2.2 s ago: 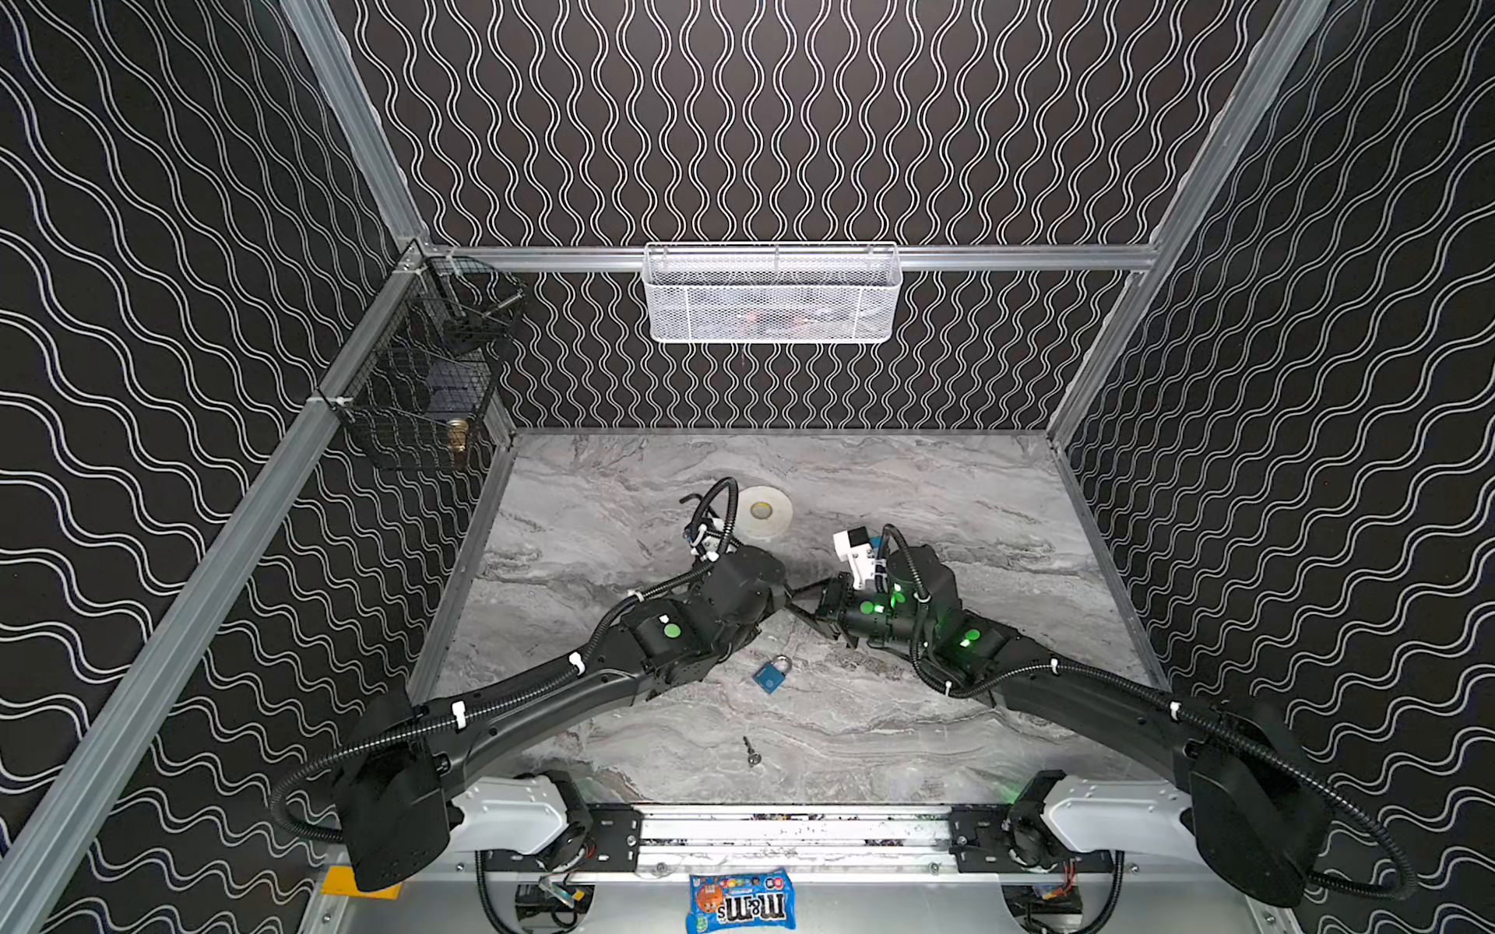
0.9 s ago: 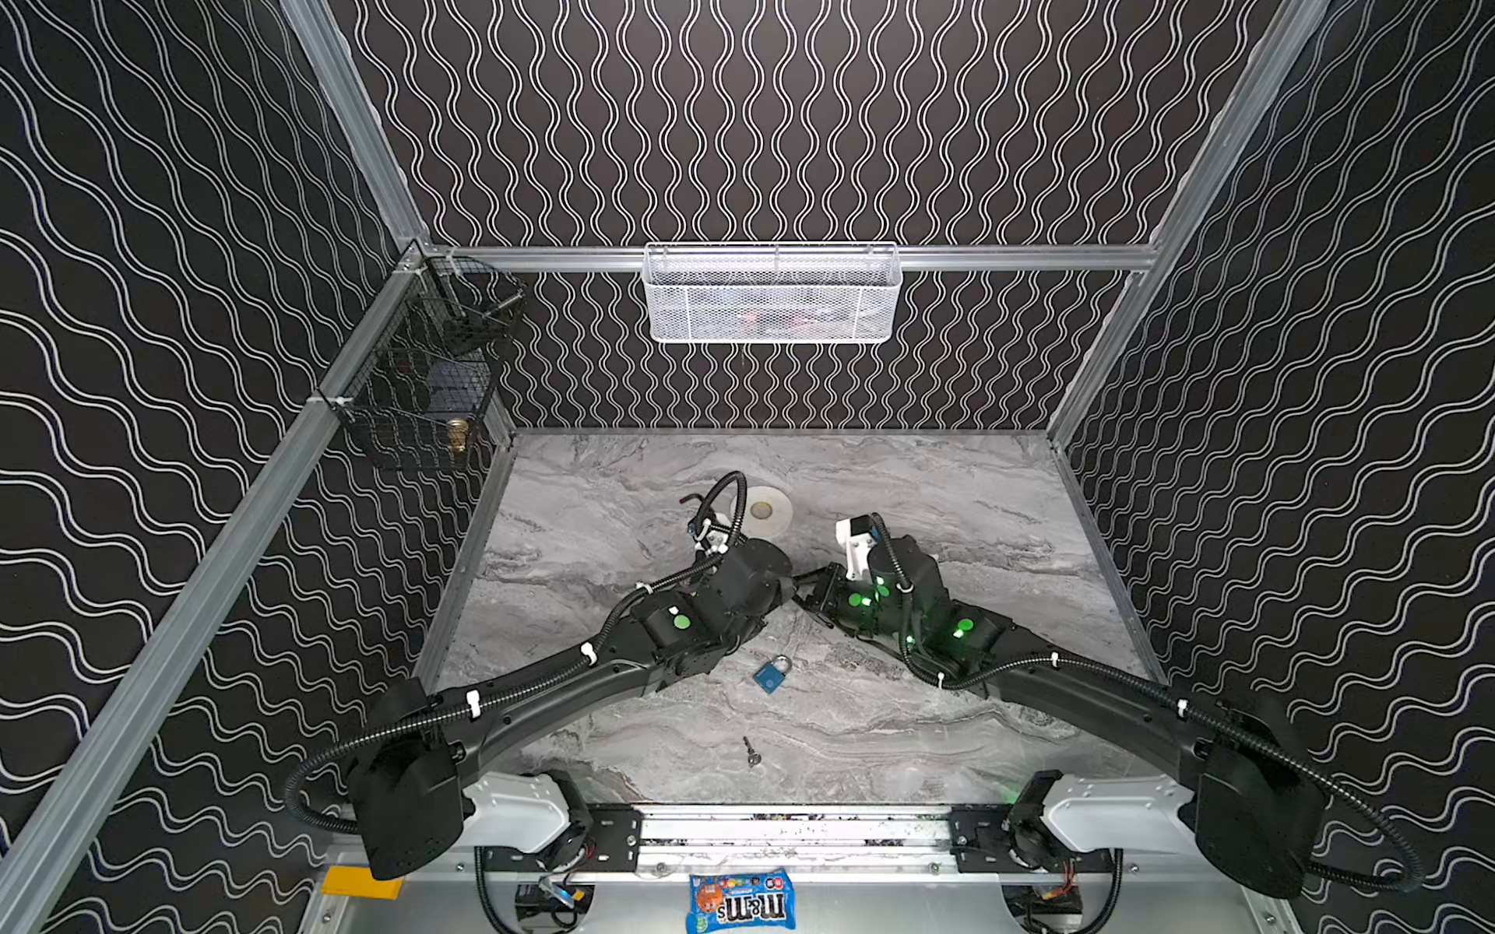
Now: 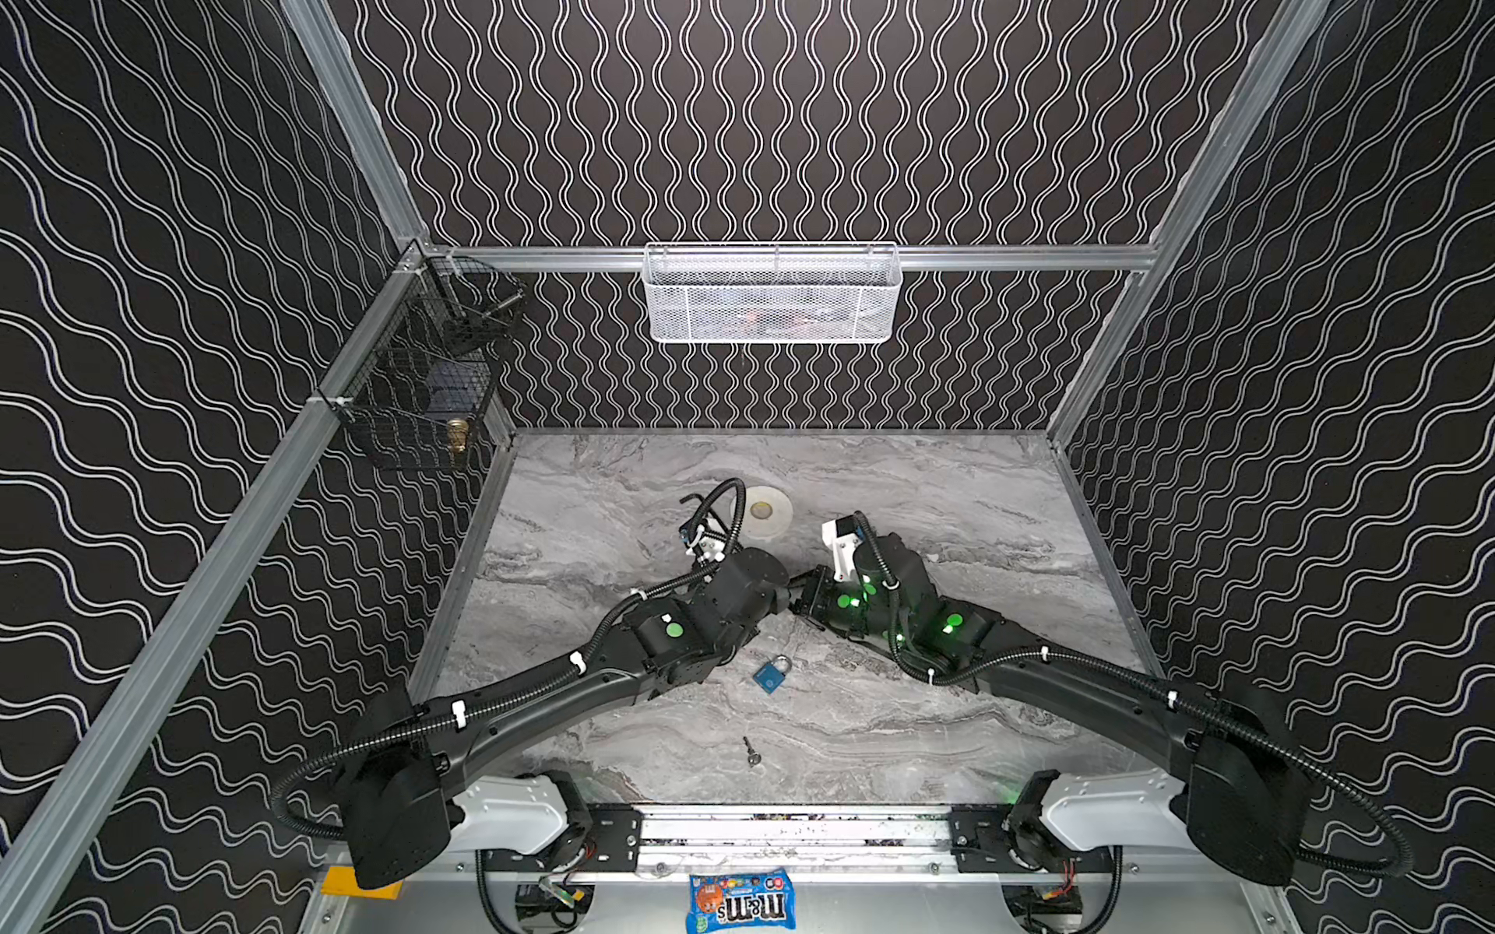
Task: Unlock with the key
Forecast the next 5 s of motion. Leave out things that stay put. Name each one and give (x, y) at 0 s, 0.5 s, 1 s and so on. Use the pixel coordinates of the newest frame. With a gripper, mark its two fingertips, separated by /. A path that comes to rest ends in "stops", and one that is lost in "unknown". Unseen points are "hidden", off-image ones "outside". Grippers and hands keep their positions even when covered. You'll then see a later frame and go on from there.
robot's left gripper: (762, 575)/(772, 567) (761, 582)/(770, 574) (751, 585)/(760, 576) (746, 587)/(755, 577) (743, 588)/(752, 578) (741, 591)/(749, 581) (739, 592)/(746, 582) (743, 587)/(750, 577) stops

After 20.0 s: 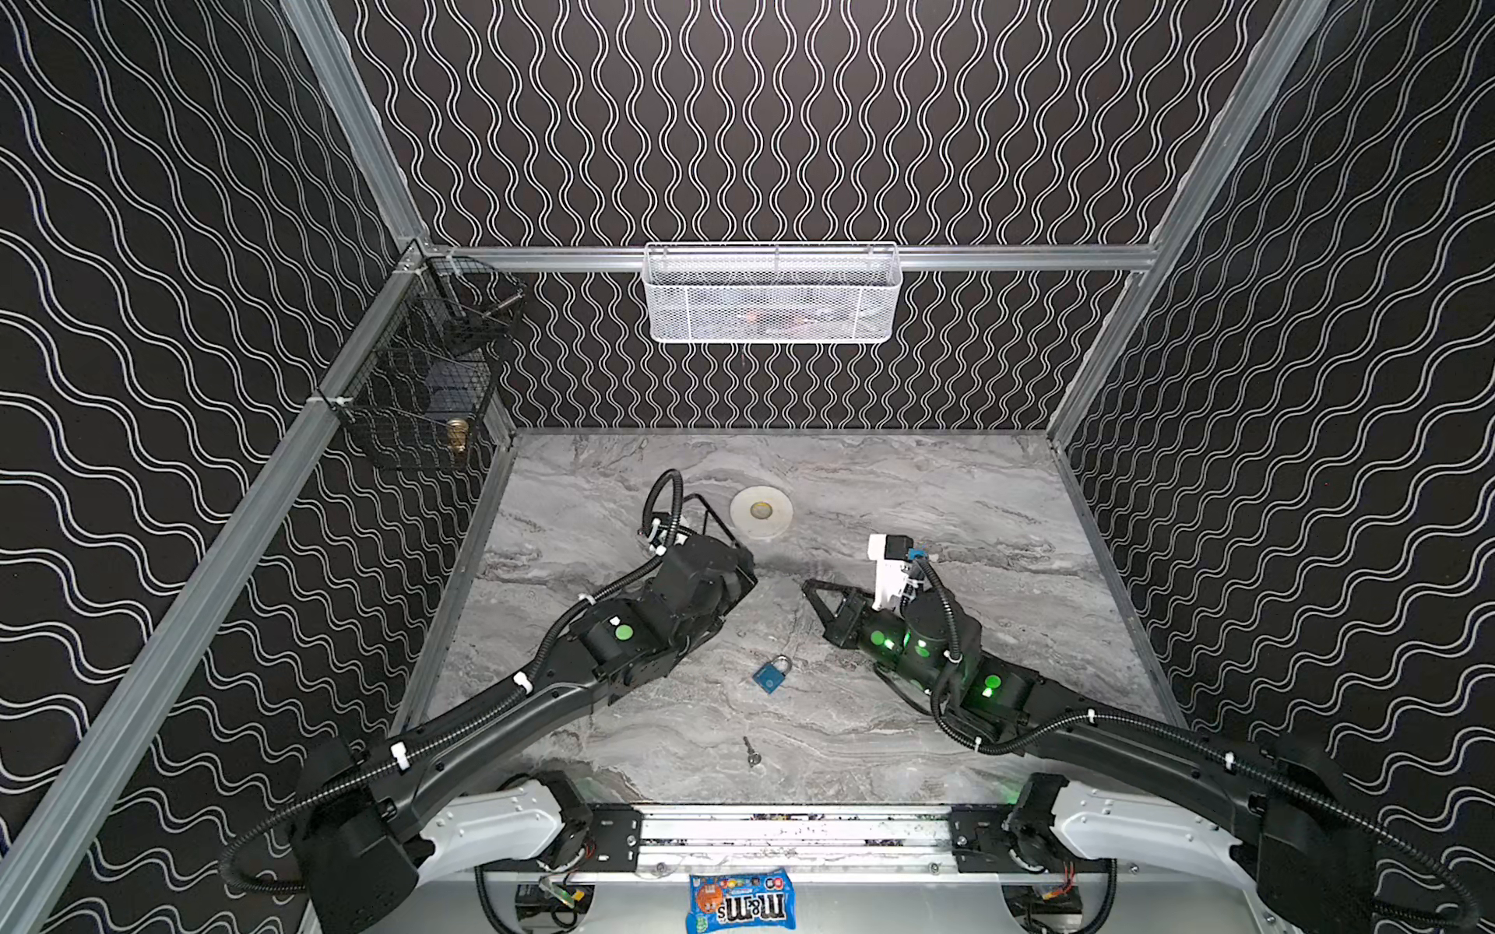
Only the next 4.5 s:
robot's left gripper: (737, 564)/(746, 555) (711, 651)/(723, 650) (702, 674)/(714, 674) (697, 682)/(716, 683) (699, 685)/(713, 685) (702, 665)/(716, 663) (740, 609)/(750, 600) (747, 589)/(753, 577) (749, 583)/(754, 570) (753, 579)/(758, 566)
robot's right gripper: (808, 584)/(808, 584) (806, 625)/(806, 625) (804, 630)/(804, 630) (804, 630)/(804, 630) (804, 630)/(804, 630) (810, 629)/(810, 629) (793, 624)/(793, 624) (781, 603)/(781, 603) (770, 596)/(770, 596) (771, 588)/(771, 588)

